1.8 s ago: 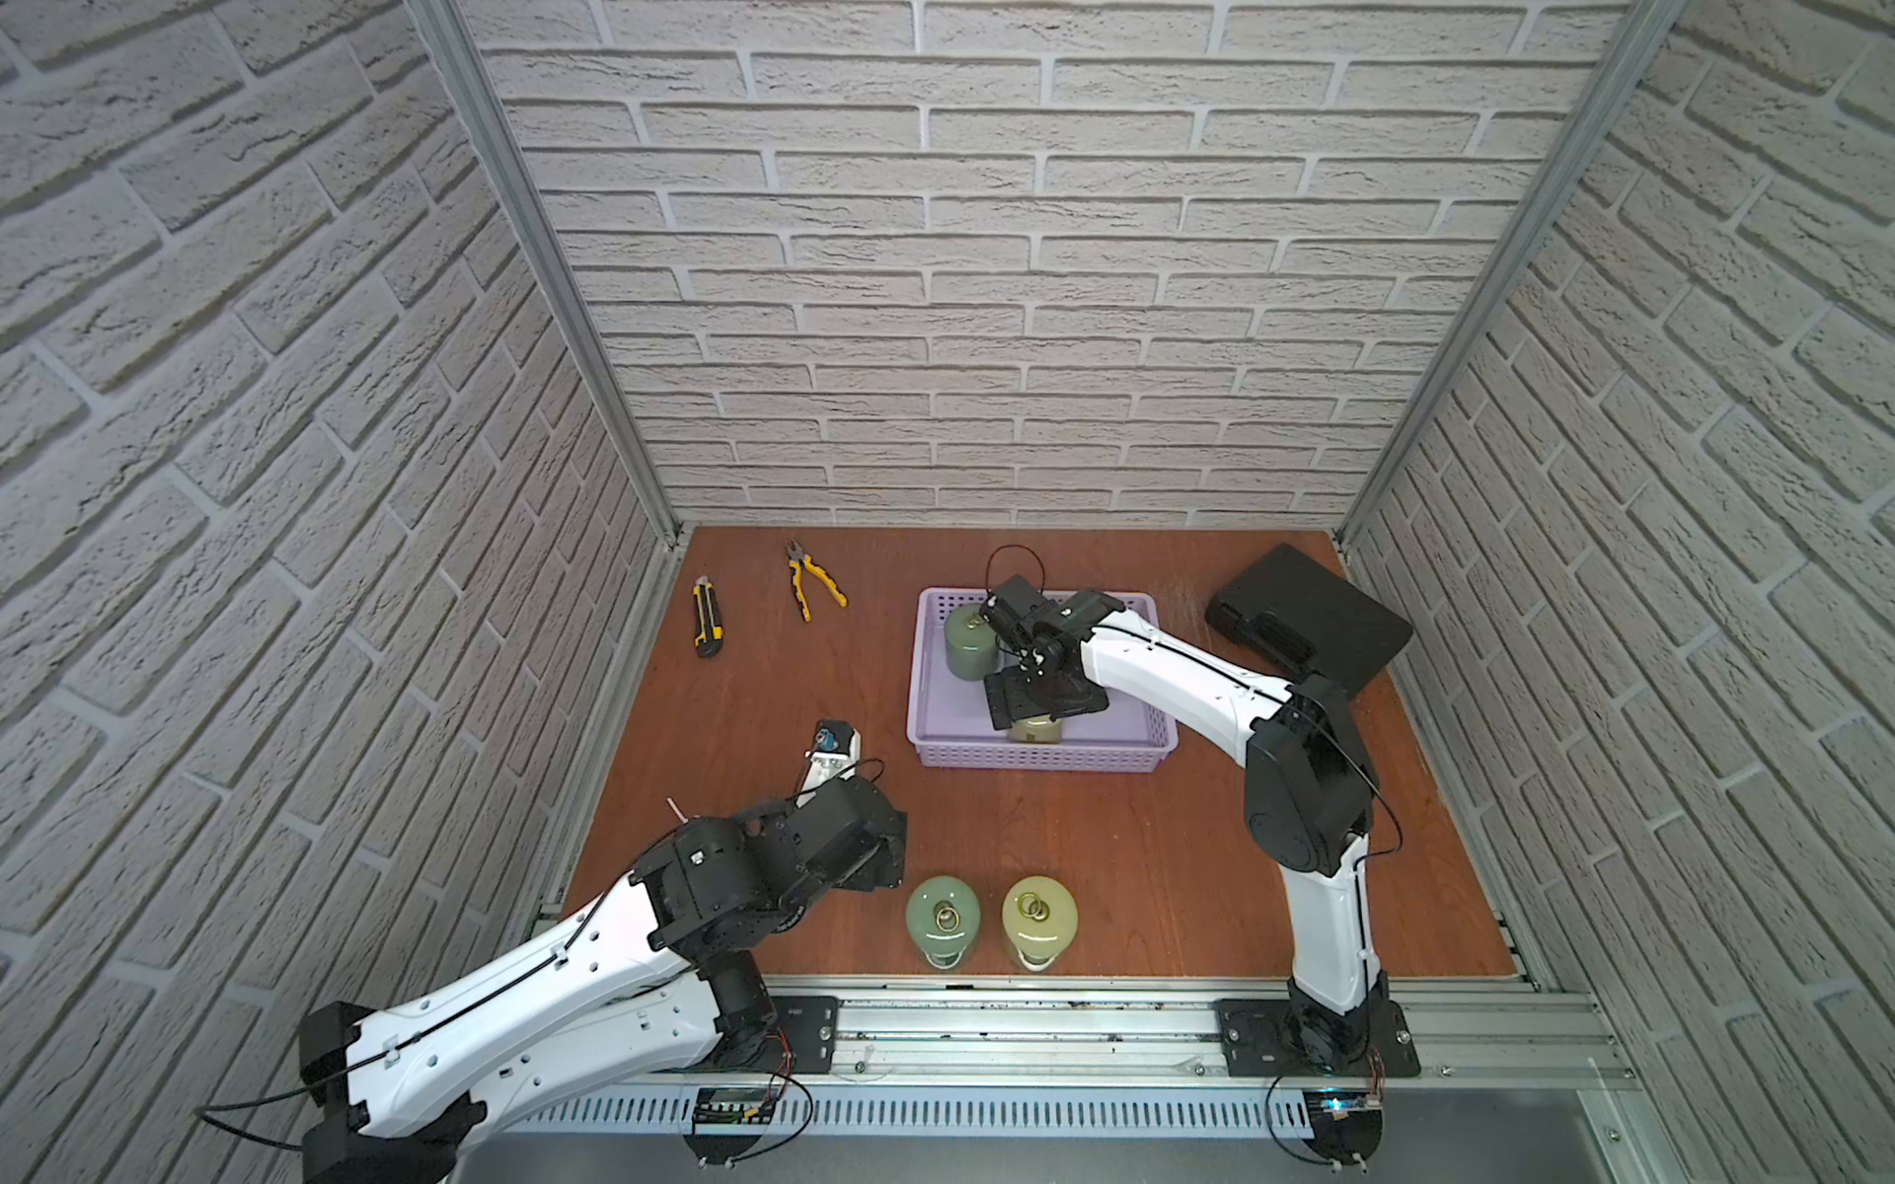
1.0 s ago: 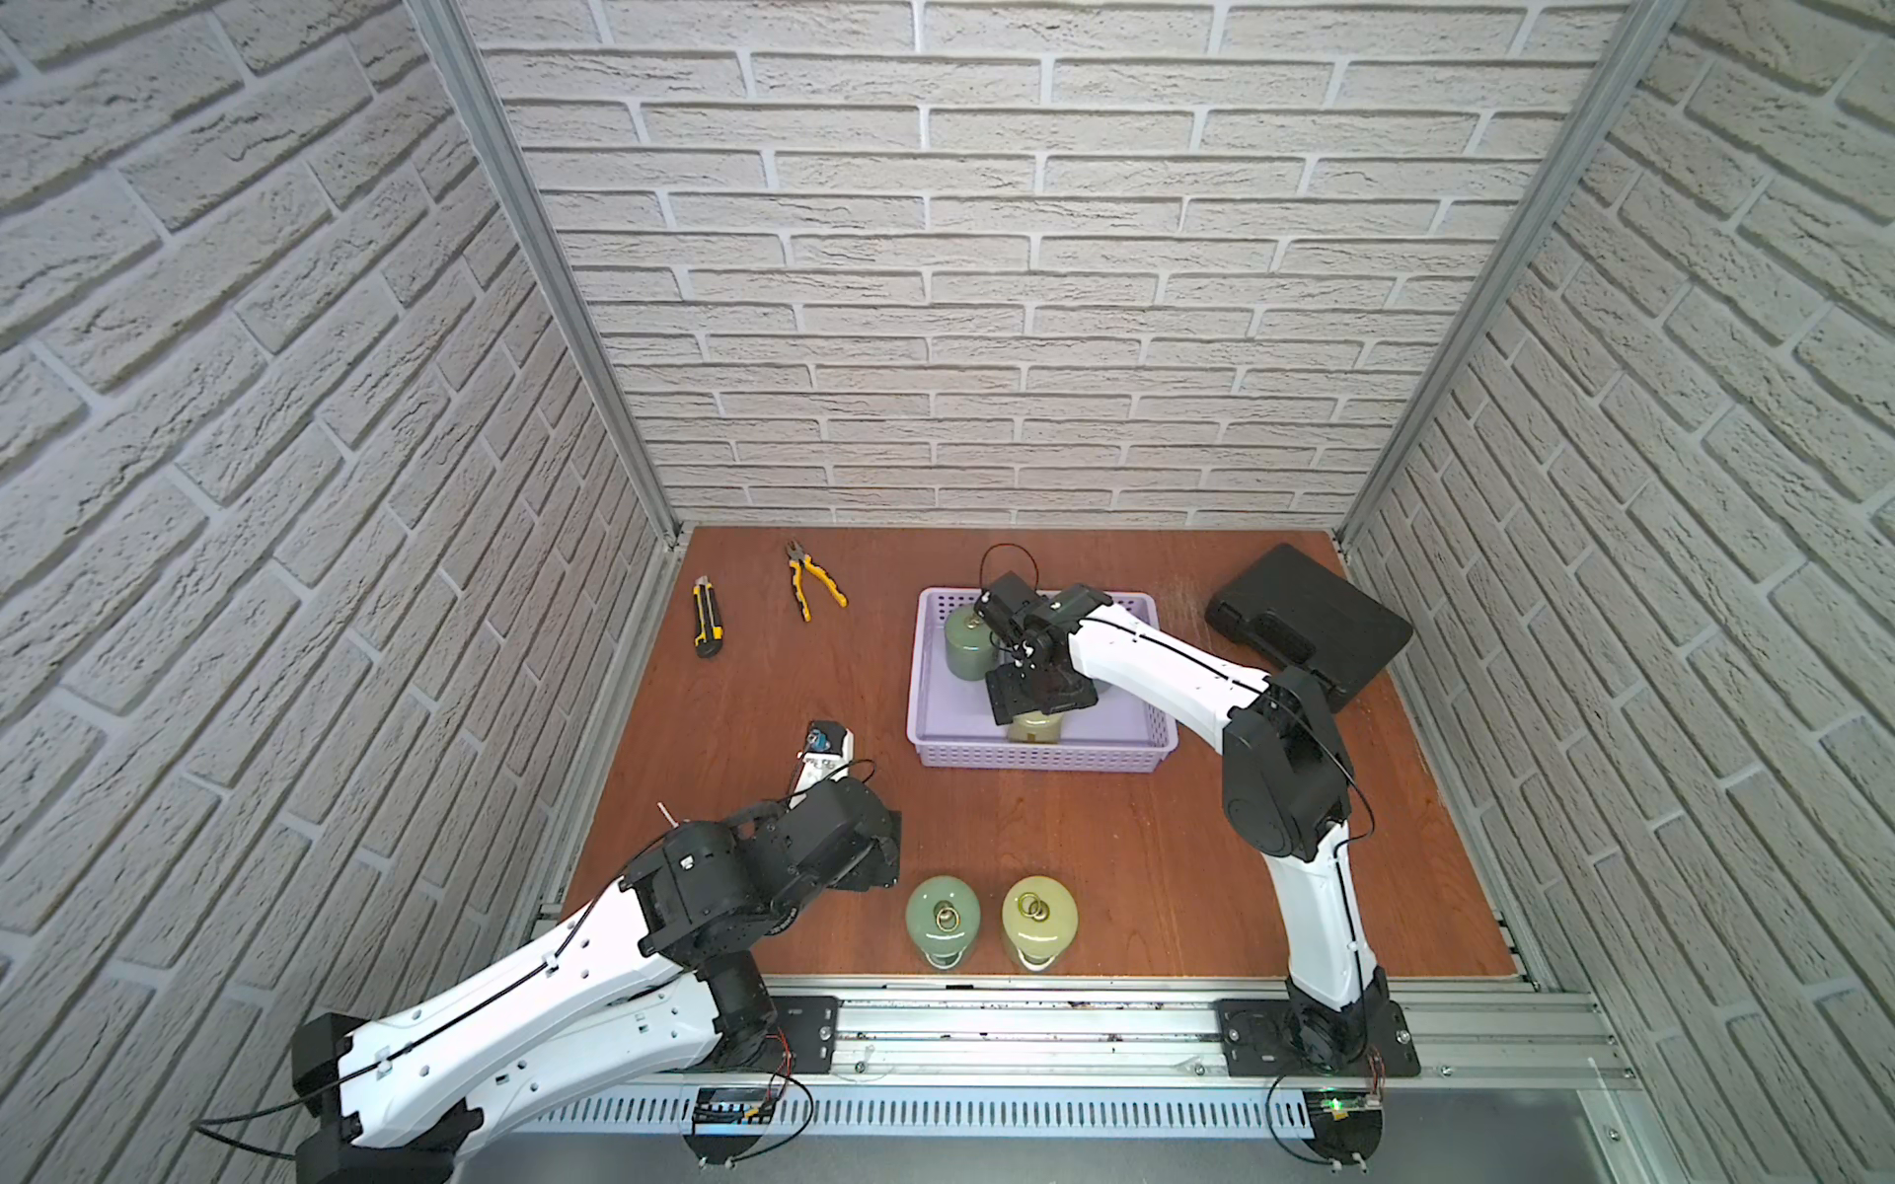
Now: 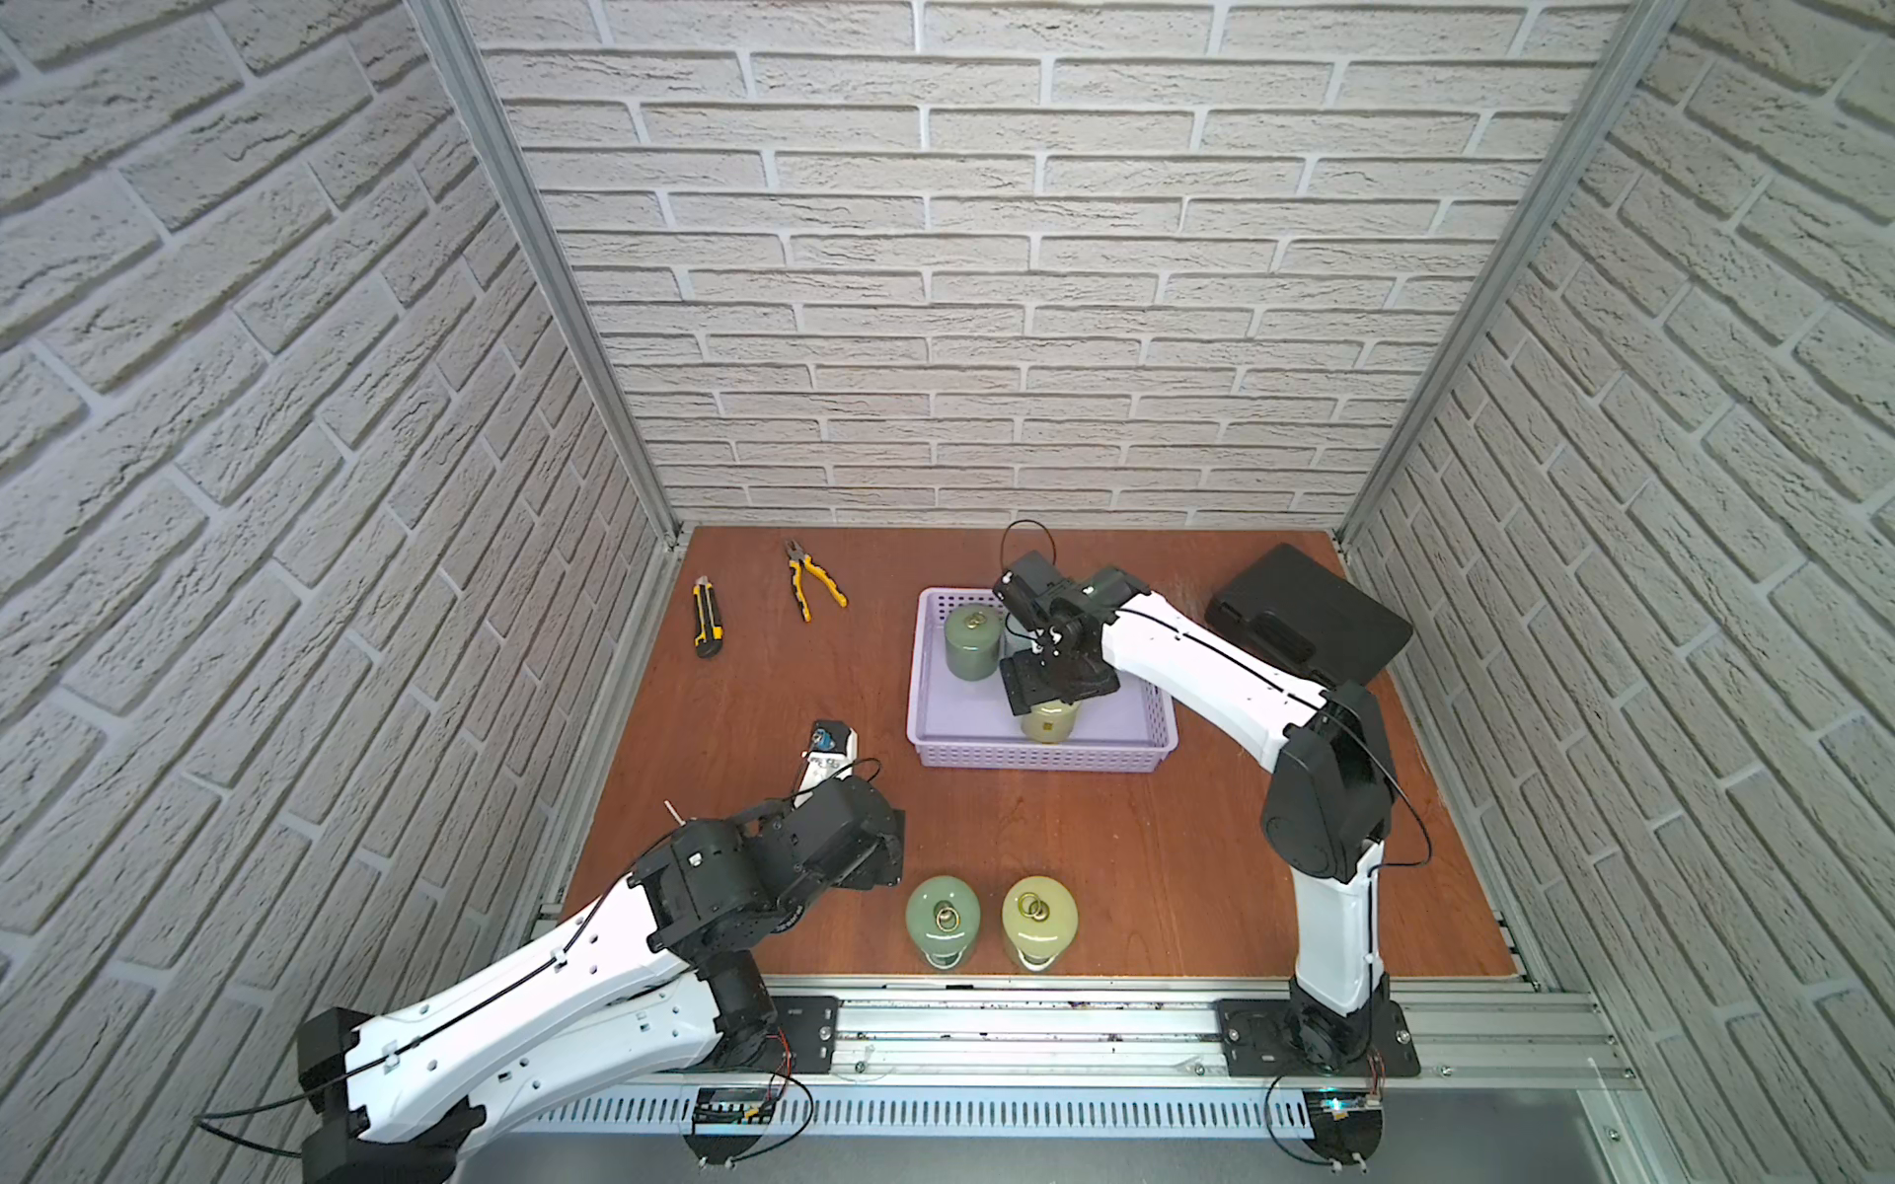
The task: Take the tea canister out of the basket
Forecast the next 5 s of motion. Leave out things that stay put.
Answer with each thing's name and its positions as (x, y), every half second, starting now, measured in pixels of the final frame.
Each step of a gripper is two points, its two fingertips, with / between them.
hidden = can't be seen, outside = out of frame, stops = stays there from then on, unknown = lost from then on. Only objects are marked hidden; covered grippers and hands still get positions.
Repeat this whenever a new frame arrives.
yellow-green tea canister: (1048, 713) (1064, 703) (1098, 741) (1115, 807) (1126, 860) (1131, 889) (1131, 905) (1131, 915) stops
robot's right gripper: (1022, 697)/(1082, 684) (1040, 686)/(1103, 673) (1067, 733)/(1134, 717) (1086, 799)/(1155, 783) (1094, 856)/(1163, 839) (1100, 892)/(1169, 874) (1102, 912)/(1170, 893) (1093, 923)/(1162, 906) (1097, 929)/(1165, 913) (1091, 928)/(1169, 911) (1088, 915)/(1168, 898)

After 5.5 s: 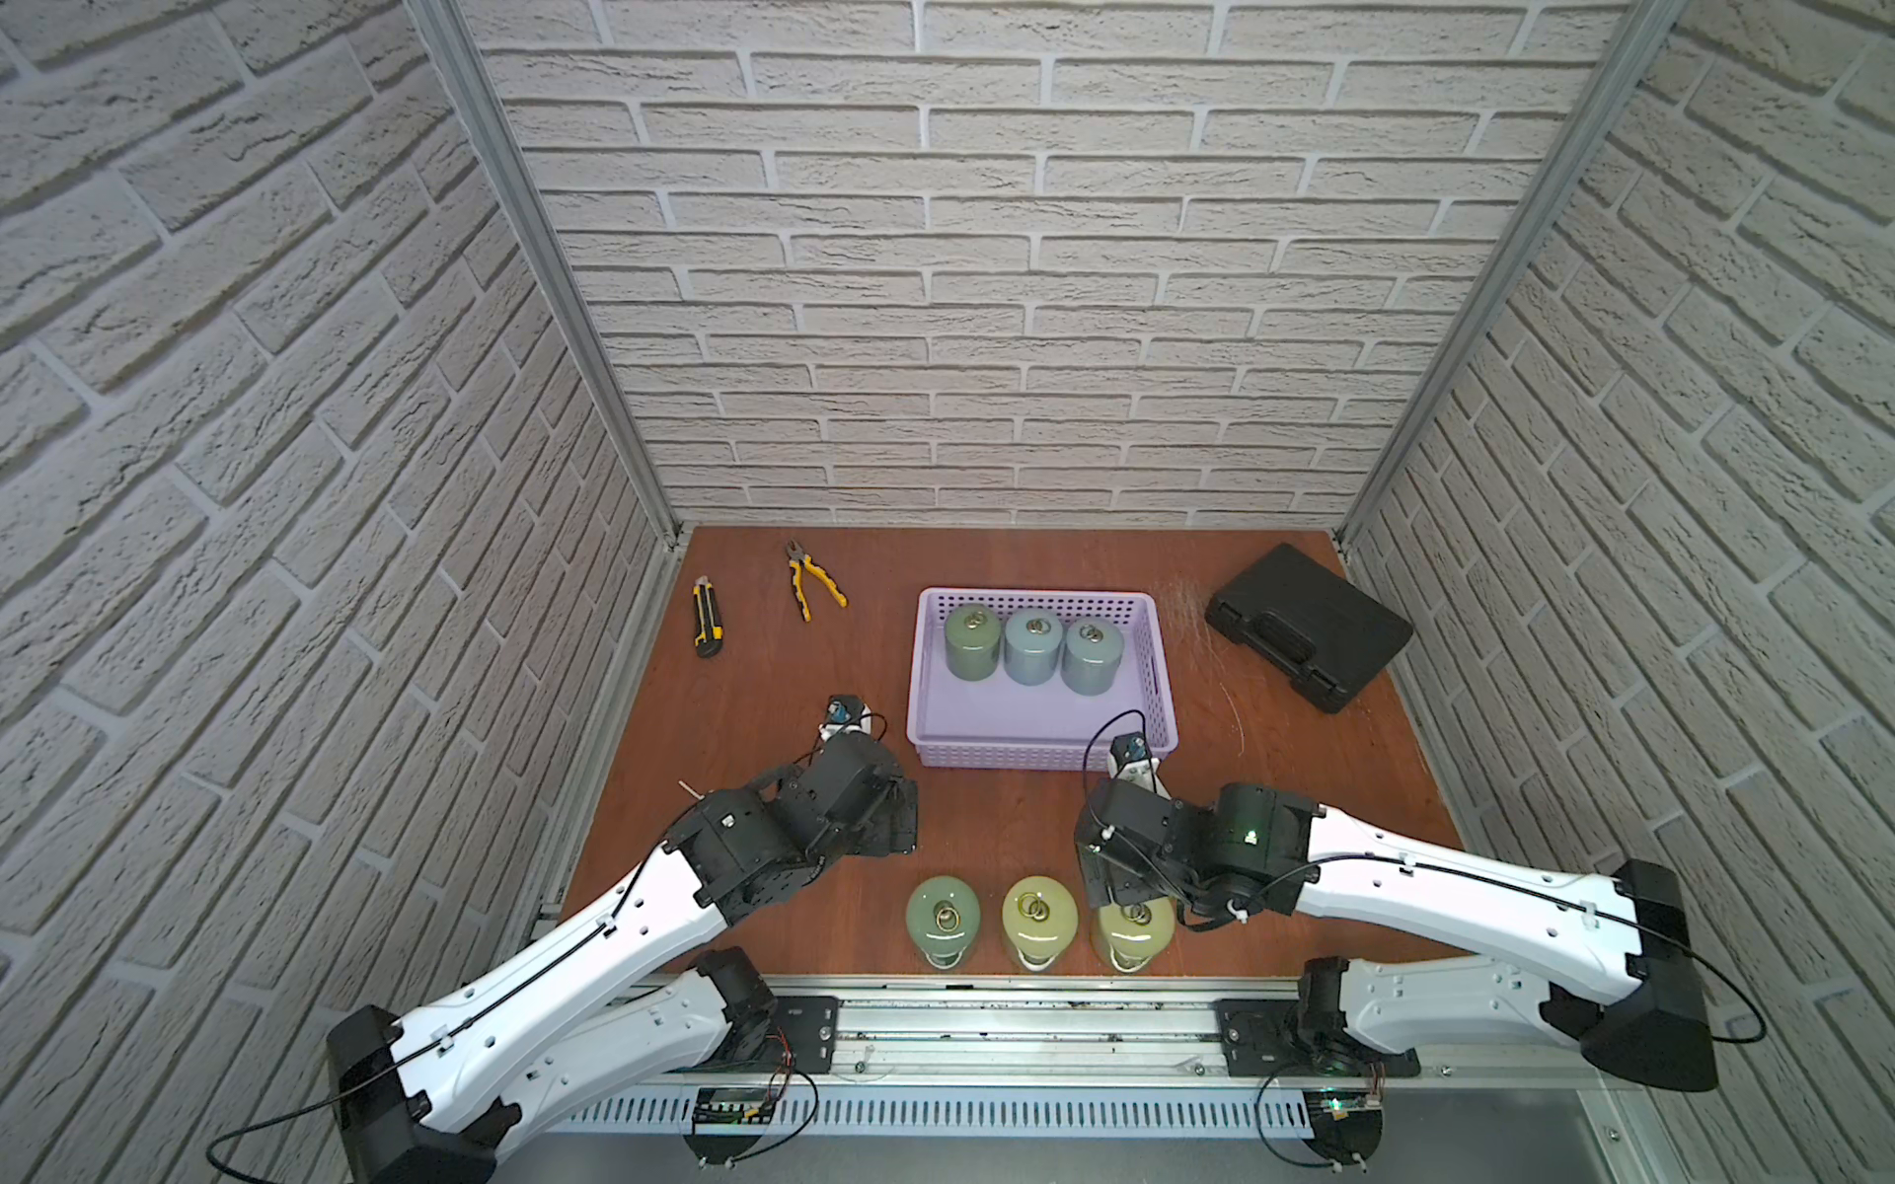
robot's left gripper: (828, 797)/(910, 799) (828, 792)/(910, 795) (819, 789)/(902, 790) (819, 780)/(901, 780) (815, 776)/(896, 774) stops
robot's right gripper: (1084, 858)/(1166, 842) (1092, 772)/(1170, 758) (1081, 705)/(1152, 691) (1074, 667)/(1139, 650) (1072, 664)/(1134, 647) (1069, 655)/(1129, 638) (1066, 651)/(1126, 635) (1067, 653)/(1124, 638) (1071, 656)/(1121, 643) (1076, 645)/(1128, 635) (1100, 616)/(1158, 608)

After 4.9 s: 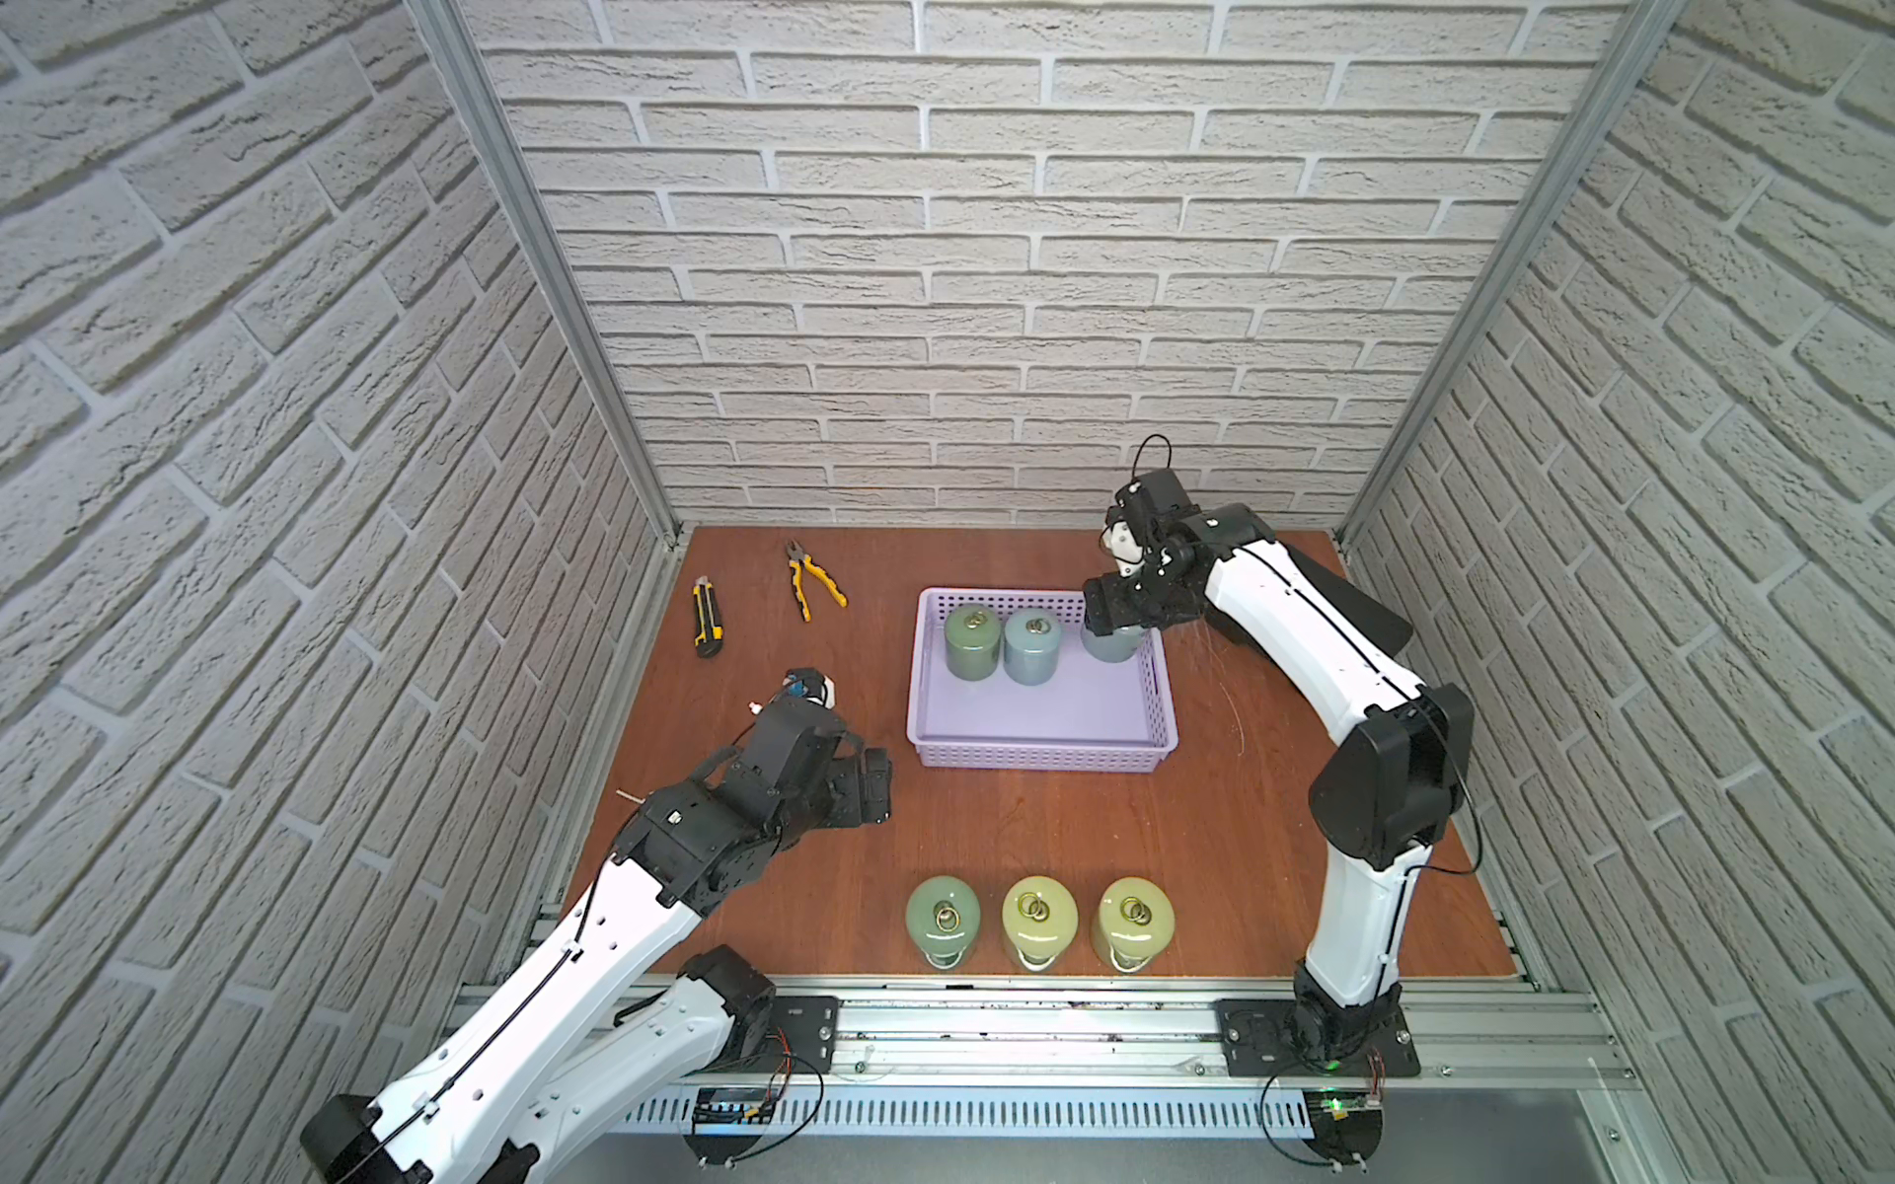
blue-grey tea canister: (1110, 628) (1108, 658) (1105, 689) (1091, 737) (1069, 778) (1051, 802) (1033, 820) stops
robot's right gripper: (1094, 618)/(1152, 611) (1105, 633)/(1164, 625) (1092, 672)/(1153, 658) (1069, 737)/(1130, 716) (1044, 777)/(1105, 753) (1020, 803)/(1081, 777) (1001, 825)/(1061, 799) (1003, 838)/(1063, 814) (1005, 847)/(1064, 824) stops

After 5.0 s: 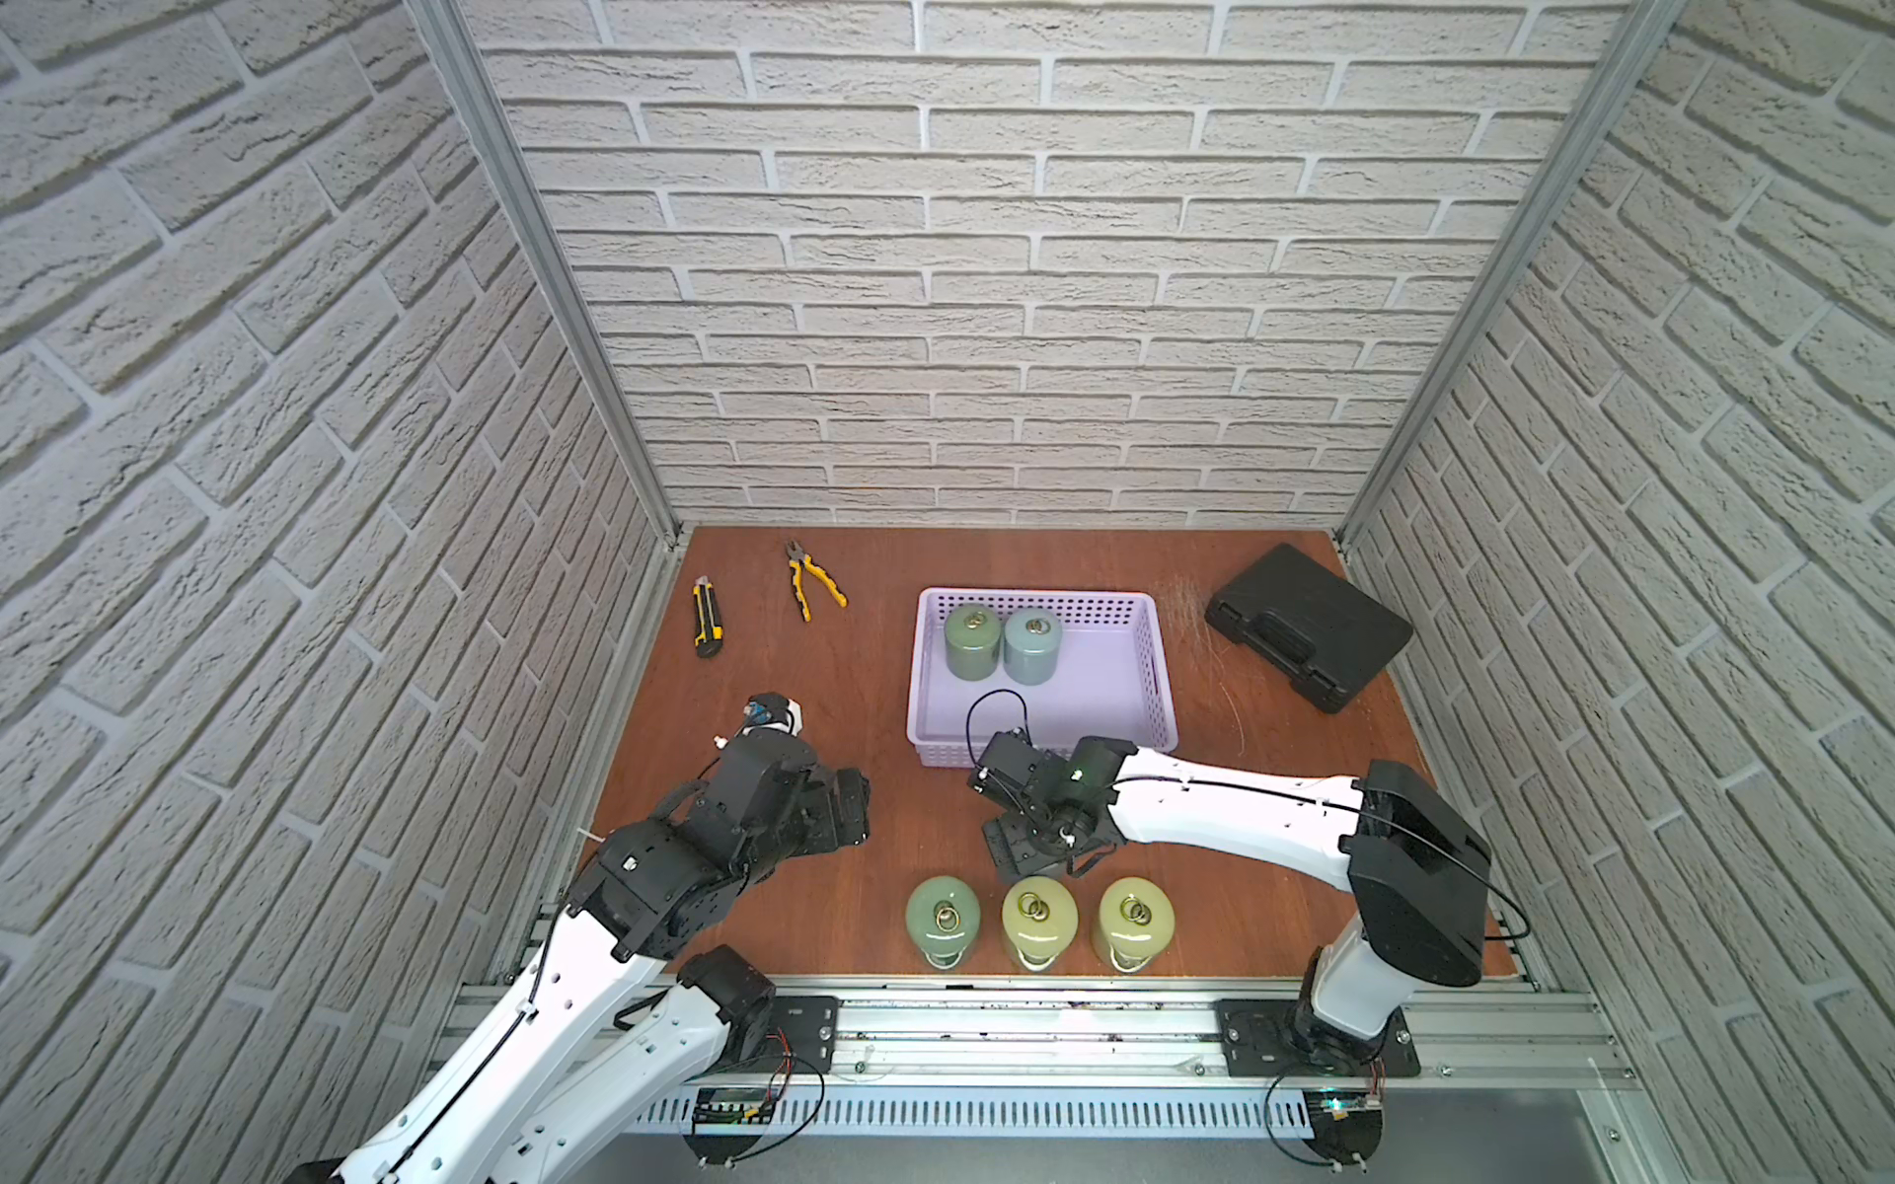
robot's left gripper: (785, 801)/(866, 787) (792, 795)/(875, 785) (831, 731)/(913, 734) (868, 674)/(944, 687) (905, 628)/(972, 652) (922, 618)/(981, 648) (929, 623)/(985, 654) (937, 626)/(990, 655) stops
robot's right gripper: (1002, 855)/(1065, 831) (993, 847)/(1064, 822) (997, 797)/(1073, 771) (1036, 789)/(1110, 755) (1053, 797)/(1125, 758) (1065, 795)/(1139, 755) (1073, 790)/(1148, 752) (1084, 791)/(1161, 757) (1090, 790)/(1168, 757) (1101, 792)/(1179, 760) (1104, 794)/(1183, 763)

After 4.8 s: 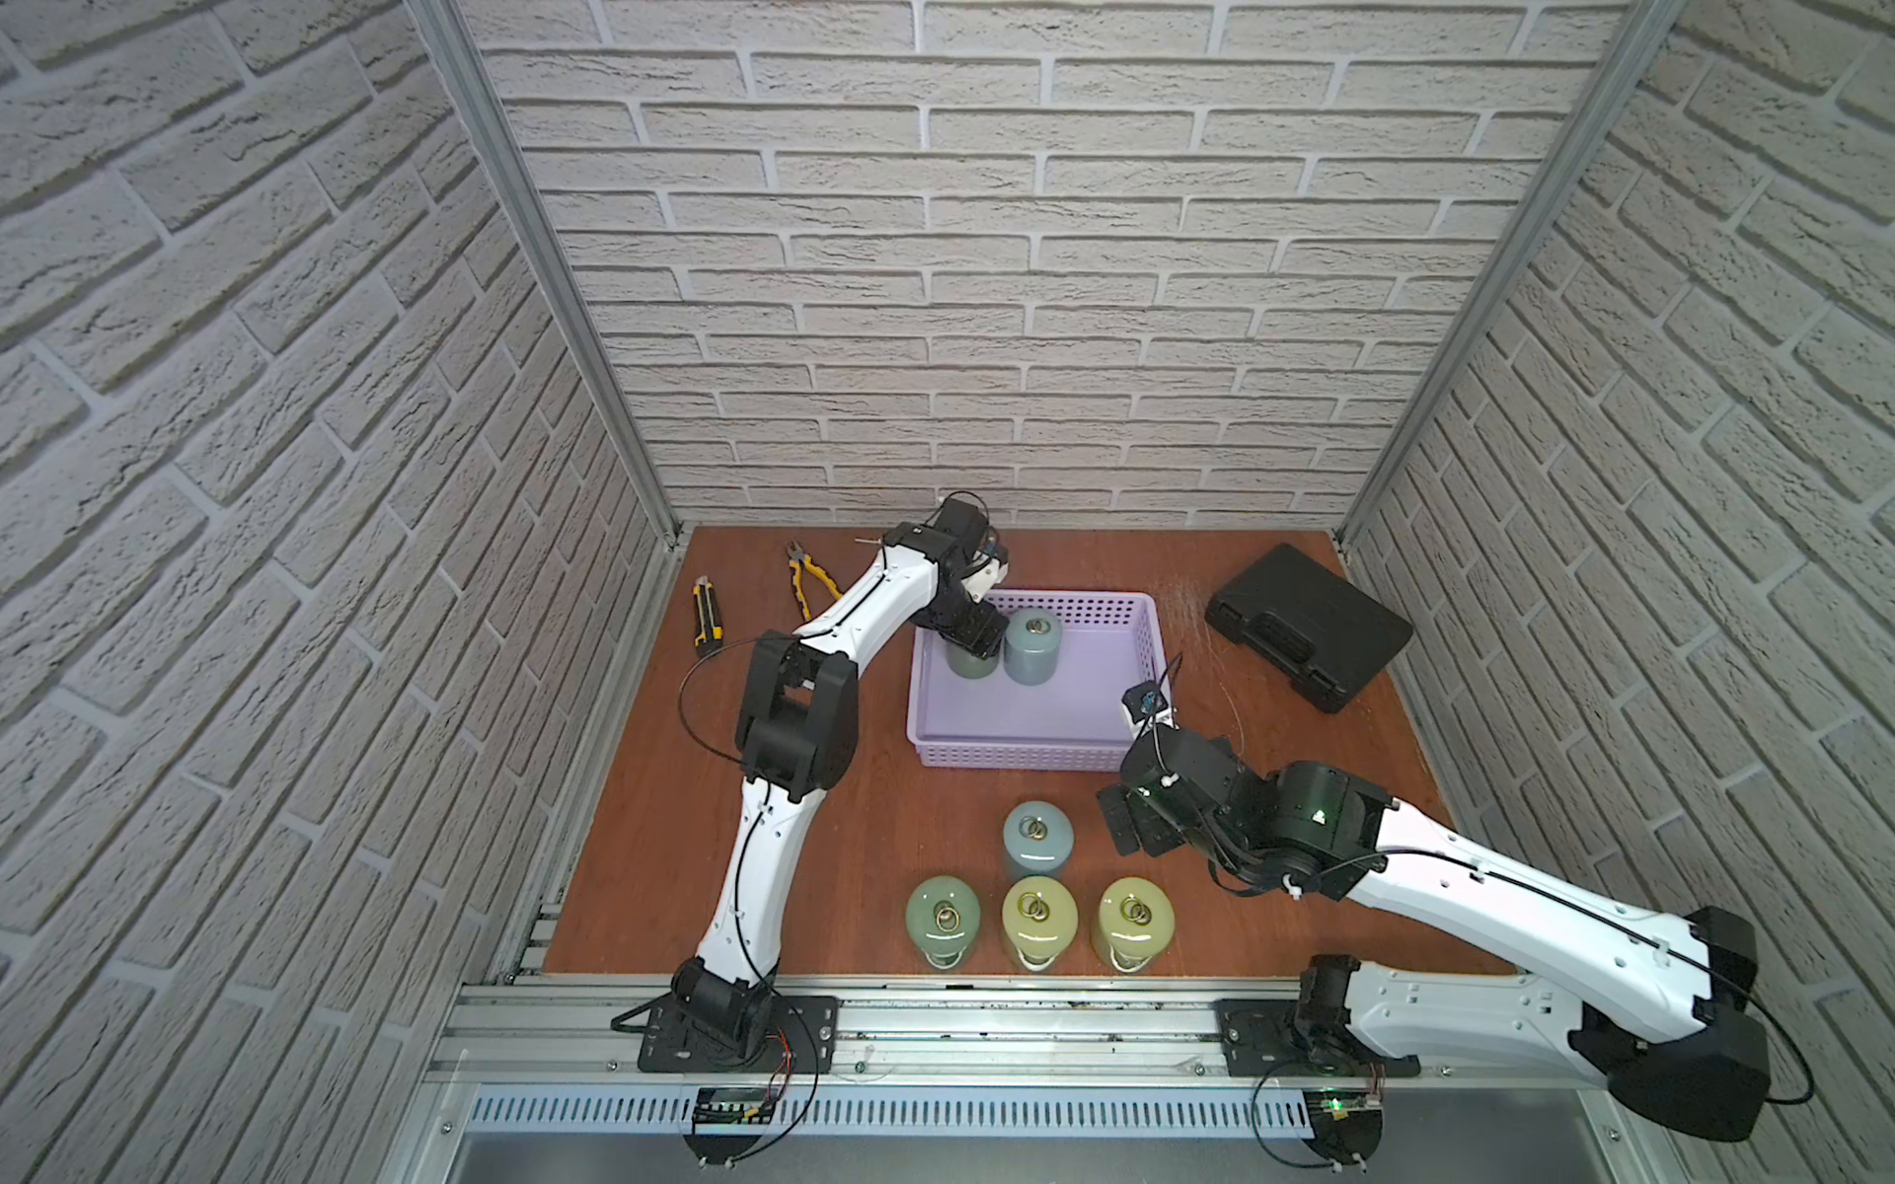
green tea canister: (971, 642) (969, 636) (967, 627) (961, 634) (950, 667) (944, 711) (939, 750) (940, 775) (941, 799) (942, 819) (946, 824)
robot's left gripper: (950, 628)/(997, 651) (948, 625)/(998, 645) (942, 605)/(994, 628) (937, 602)/(994, 626) (922, 645)/(983, 670) (904, 684)/(969, 710) (901, 731)/(966, 762) (897, 767)/(961, 800) (899, 790)/(962, 823) (904, 797)/(966, 829) (910, 803)/(971, 835)

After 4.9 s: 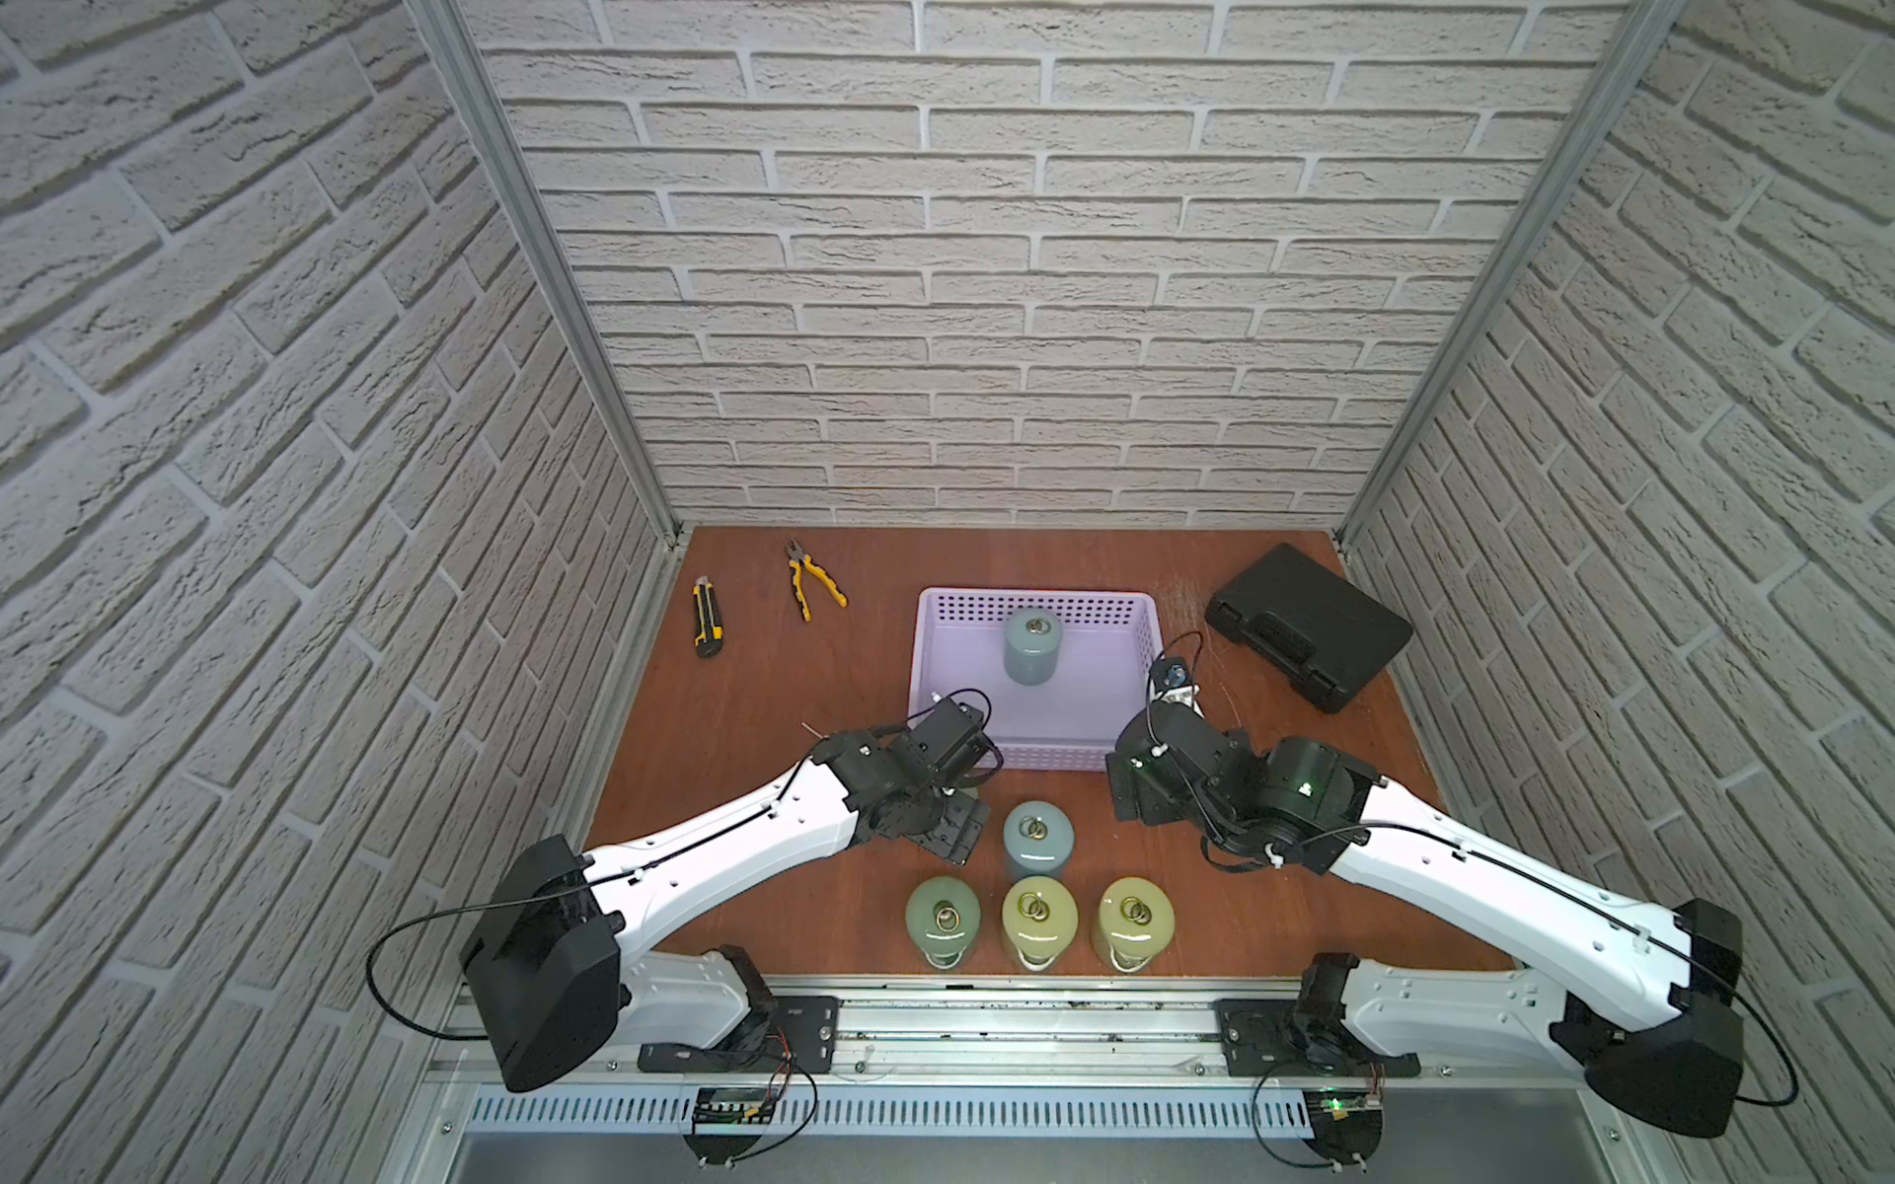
robot's left gripper: (910, 799)/(971, 831) (913, 810)/(973, 841) (916, 818)/(975, 850) (914, 817)/(981, 852) (903, 801)/(975, 834) (888, 772)/(965, 801) (869, 763)/(948, 787) (855, 763)/(936, 783) (841, 771)/(924, 787) stops
robot's right gripper: (1117, 765)/(1201, 752) (1118, 764)/(1202, 752) (1119, 763)/(1204, 752) (1108, 756)/(1189, 744) (1082, 718)/(1157, 704) (1060, 673)/(1131, 659) (1039, 651)/(1107, 635) (1026, 648)/(1091, 628) (1008, 639)/(1069, 620) stops

